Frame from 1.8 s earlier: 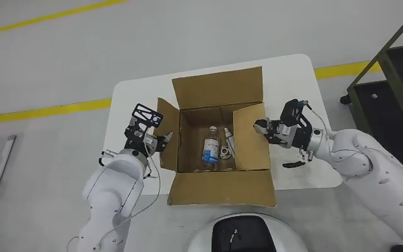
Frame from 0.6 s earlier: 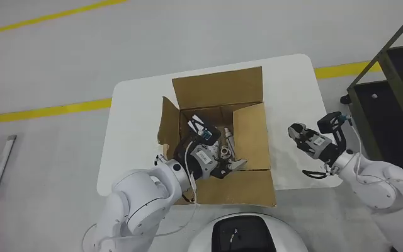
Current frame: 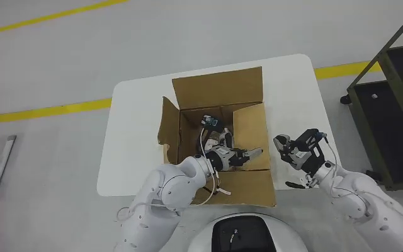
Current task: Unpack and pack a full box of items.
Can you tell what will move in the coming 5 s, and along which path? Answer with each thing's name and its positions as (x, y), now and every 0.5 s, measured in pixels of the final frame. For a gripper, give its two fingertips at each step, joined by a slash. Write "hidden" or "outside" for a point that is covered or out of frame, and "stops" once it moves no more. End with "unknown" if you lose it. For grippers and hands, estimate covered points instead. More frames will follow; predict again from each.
robot's left gripper: (228, 138)/(263, 152) (229, 138)/(263, 152) (228, 142)/(259, 147) (227, 145)/(256, 146) (237, 145)/(265, 145) (254, 133)/(283, 138) (288, 131)/(323, 147) (297, 139)/(332, 155) (295, 141)/(331, 156) stops
robot's right gripper: (273, 139)/(273, 138) (274, 139)/(274, 139) (268, 142)/(268, 142) (266, 143)/(267, 143) (266, 143)/(266, 143) (279, 130)/(293, 123) (324, 117)/(353, 113) (344, 111)/(360, 113) (344, 99)/(346, 109) (310, 108)/(311, 109) (305, 111)/(307, 113)

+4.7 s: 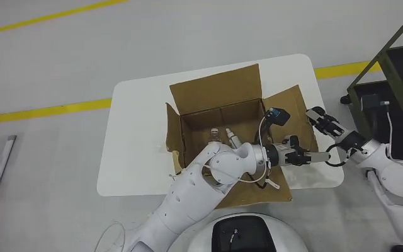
cardboard box: (227, 138) (227, 138) (227, 138) (233, 138) (237, 137) stops
clear bottle with blue and white label: (216, 151) (216, 151) (216, 151) (220, 151) (223, 150) stops
small white spray bottle: (236, 143) (236, 143) (236, 143) (241, 143) (245, 142) stops
robot's left gripper: (296, 143)/(331, 159) (295, 142)/(330, 157) (274, 130)/(308, 141) (224, 120)/(258, 128) (183, 127)/(219, 132) (178, 123)/(215, 128) (156, 120)/(195, 123) (144, 137)/(184, 138) (146, 138)/(185, 138) (154, 138)/(194, 141) (142, 144)/(182, 146)
robot's right gripper: (305, 111)/(306, 112) (304, 114)/(304, 114) (304, 119)/(304, 119) (310, 114)/(310, 114) (314, 113)/(314, 113) (323, 100)/(332, 105) (320, 91)/(340, 77) (258, 124)/(263, 119) (259, 123)/(260, 123) (254, 123)/(254, 123) (263, 124)/(263, 124)

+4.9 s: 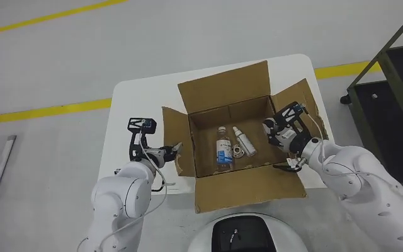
clear bottle with blue and white label: (224, 150) (224, 150) (224, 150) (224, 150) (224, 150) (224, 150) (224, 150) (224, 150) (224, 150) (223, 148) (227, 130)
robot's left gripper: (144, 143)/(184, 145) (149, 133)/(190, 136) (185, 97)/(231, 114) (224, 123)/(264, 141) (224, 126)/(263, 145) (204, 133)/(240, 146) (206, 138)/(241, 151) (204, 142)/(238, 149) (205, 147)/(235, 152) (213, 143)/(228, 145) (217, 131)/(234, 134)
robot's right gripper: (262, 125)/(262, 125) (263, 119)/(263, 119) (297, 97)/(298, 97) (320, 103)/(321, 103) (312, 108)/(312, 108) (308, 110)/(308, 110) (301, 113)/(301, 113) (299, 112)/(299, 112) (300, 113)/(301, 113) (320, 98)/(328, 95) (320, 111)/(331, 109)

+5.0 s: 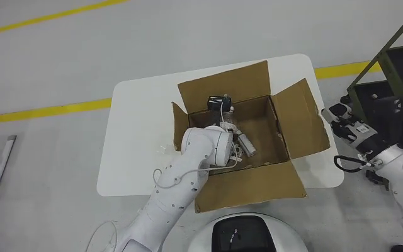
clear bottle with blue and white label: (227, 130) (213, 117) (198, 112) (182, 113) (164, 111) (148, 117) (147, 149) (150, 158) (151, 163) stops
robot's left gripper: (217, 131)/(234, 134) (209, 120)/(227, 122) (179, 114)/(197, 115) (166, 120)/(183, 119) (159, 112)/(178, 111) (133, 120)/(153, 117) (136, 154)/(153, 152) (144, 161)/(160, 161) (140, 169)/(155, 169) (142, 170)/(158, 171) (131, 162)/(167, 163)
robot's right gripper: (320, 111)/(331, 109) (324, 112)/(324, 112) (332, 111)/(332, 111) (331, 109)/(332, 109) (339, 92)/(370, 83) (285, 108)/(300, 101) (284, 109)/(284, 108) (287, 109)/(287, 108) (289, 110)/(289, 110) (289, 111)/(289, 111) (281, 116)/(281, 116)

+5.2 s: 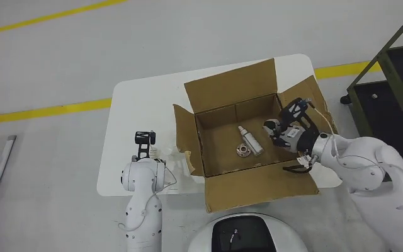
small white spray bottle: (251, 141) (251, 141) (251, 141) (251, 141) (251, 141) (251, 141) (251, 141) (251, 141) (251, 141) (245, 136) (255, 117)
robot's right gripper: (262, 128)/(262, 128) (254, 135)/(254, 134) (255, 116)/(255, 116) (251, 119)/(251, 119) (242, 136)/(242, 136) (239, 140)/(252, 129) (241, 142)/(256, 132) (239, 146)/(259, 131) (241, 144)/(255, 135) (241, 136)/(247, 131) (245, 107)/(254, 103)

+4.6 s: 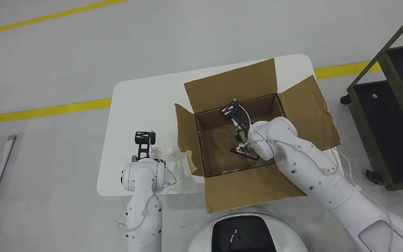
small white spray bottle: (243, 135) (258, 112) (271, 98) (326, 90) (358, 119) (341, 151) (325, 158) (317, 159) (315, 160) stops
robot's right gripper: (238, 132)/(245, 128) (252, 103)/(262, 99) (257, 103)/(267, 100) (323, 74)/(336, 73) (357, 117)/(371, 117) (331, 154)/(342, 153) (318, 154)/(328, 153) (312, 157)/(322, 155) (305, 156)/(322, 154) (309, 145)/(344, 143) (371, 88)/outside

